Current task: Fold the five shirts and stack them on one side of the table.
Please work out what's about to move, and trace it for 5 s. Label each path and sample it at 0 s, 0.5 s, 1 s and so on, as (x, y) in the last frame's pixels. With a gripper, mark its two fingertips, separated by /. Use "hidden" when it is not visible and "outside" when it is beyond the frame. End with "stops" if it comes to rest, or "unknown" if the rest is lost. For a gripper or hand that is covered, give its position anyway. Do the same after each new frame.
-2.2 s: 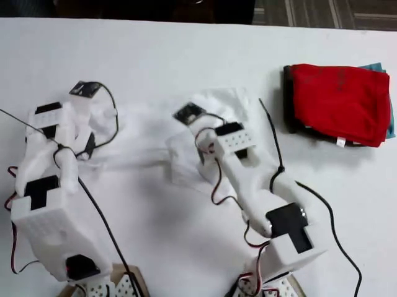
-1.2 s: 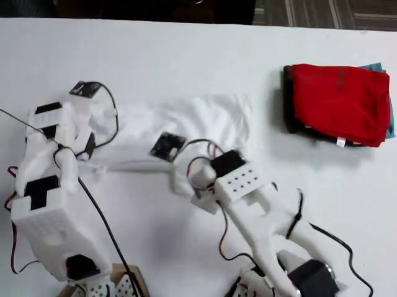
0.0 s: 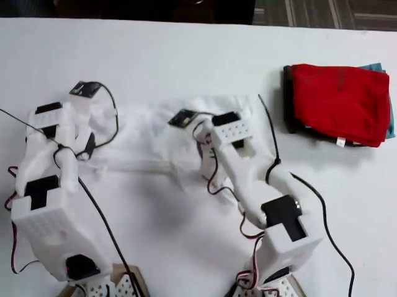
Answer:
right gripper: (202, 169)/(208, 165) (183, 173)/(189, 168) (176, 189)/(181, 183) (183, 187)/(189, 182) (199, 155)/(205, 151) (211, 123)/(218, 120) (218, 98)/(226, 95) (207, 96)/(215, 93) (180, 121)/(187, 117) (191, 111)/(198, 108) (227, 103)/(234, 101)

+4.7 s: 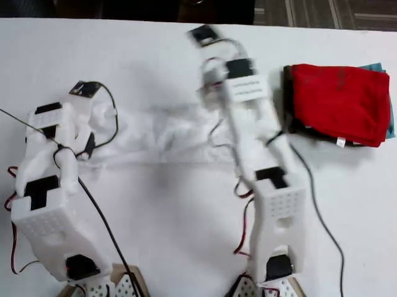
white shirt: (159, 134) (159, 134) (159, 134) (159, 134) (159, 134) (156, 135) (129, 141) (111, 145) (119, 142) (133, 139) (145, 138)
left gripper: (89, 152)/(81, 149) (89, 152)/(81, 149) (86, 149)/(73, 147) (82, 140)/(61, 141) (93, 137)/(70, 137) (90, 139)/(76, 138) (54, 151)/(47, 151) (35, 156)/(28, 157) (66, 138)/(60, 138) (111, 127)/(105, 125) (151, 126)/(145, 124)
right gripper: (205, 98)/(212, 95) (240, 100)/(248, 98) (255, 82)/(263, 81) (259, 85)/(267, 83) (266, 140)/(275, 137) (277, 164)/(286, 162) (276, 174)/(284, 173) (268, 187)/(277, 186) (267, 192)/(275, 191) stops

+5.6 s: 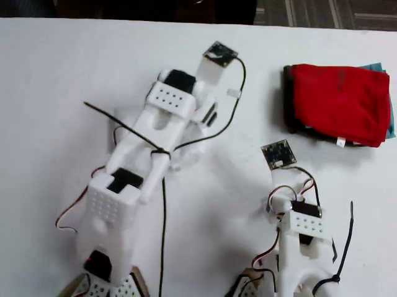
left gripper: (199, 126)/(193, 123) (187, 130)/(181, 127) (174, 132)/(167, 129) (163, 128)/(156, 125) (183, 128)/(176, 125) (190, 127)/(182, 123) (197, 126)/(189, 122) (191, 121)/(184, 118) (187, 105)/(180, 103) (162, 129)/(155, 127) (137, 154)/(129, 152)
right gripper: (267, 192)/(275, 191) (267, 192)/(275, 191) (267, 192)/(275, 191) (267, 192)/(275, 191) (267, 192)/(275, 191) (267, 192)/(275, 191) (267, 192)/(275, 191) (267, 192)/(275, 191) (267, 192)/(275, 191) (245, 178)/(253, 175) (224, 163)/(232, 159)

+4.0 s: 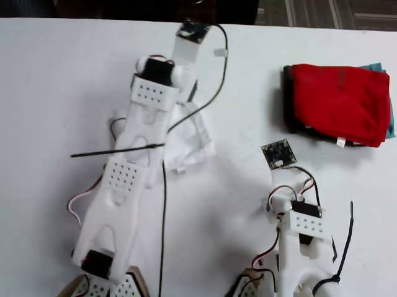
left gripper: (187, 105)/(180, 103) (162, 129)/(155, 127) (137, 154)/(129, 152) (129, 157)/(121, 156) (125, 156)/(118, 155) (124, 155)/(116, 154) (124, 155)/(117, 154) (131, 161)/(124, 160) (132, 154)/(125, 152) (113, 145)/(106, 144) (100, 144)/(93, 144)
right gripper: (267, 192)/(275, 191) (245, 178)/(253, 175) (224, 163)/(232, 159) (207, 153)/(214, 148) (191, 143)/(198, 139) (181, 123)/(188, 119) (178, 100)/(185, 96) (183, 99)/(191, 95) (185, 104)/(194, 101) (177, 115)/(193, 110) (173, 126)/(191, 120)

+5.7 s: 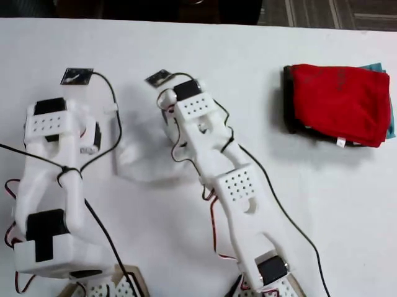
white shirt: (161, 142) (183, 127) (221, 116) (270, 108) (318, 100) (336, 92) (345, 84) (340, 84) (336, 70) (338, 73) (332, 89)
right gripper: (169, 131)/(175, 127) (193, 110)/(199, 106) (234, 98)/(241, 96) (288, 93)/(294, 92) (342, 88)/(348, 89) (358, 85)/(364, 86) (366, 81)/(372, 82) (356, 77)/(363, 78) (347, 68)/(353, 69) (351, 71)/(358, 72) (350, 78)/(357, 79)

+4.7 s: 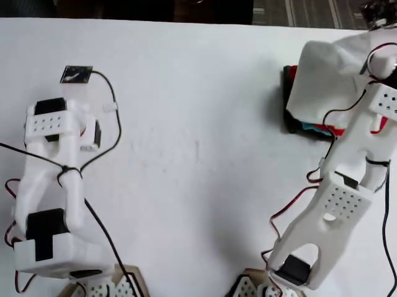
white shirt: (340, 81) (338, 88) (349, 89) (352, 95) (353, 94) (354, 94) (354, 94) (354, 94) (354, 94) (354, 94) (358, 98)
left gripper: (99, 142)/(92, 142) (99, 142)/(92, 142) (99, 142)/(92, 142) (99, 142)/(92, 142) (99, 142)/(92, 142) (99, 142)/(92, 142) (100, 145)/(93, 145) (101, 148)/(94, 148) (97, 146)/(89, 146) (93, 144)/(85, 144) (91, 142)/(83, 142)
right gripper: (357, 75)/(363, 77) (358, 79)/(364, 80) (368, 84)/(375, 85) (370, 89)/(377, 91) (374, 91)/(382, 93) (378, 93)/(386, 95) (378, 93)/(387, 95) (378, 92)/(388, 96) (353, 88)/(366, 90) (328, 83)/(344, 85) (326, 87)/(338, 89)

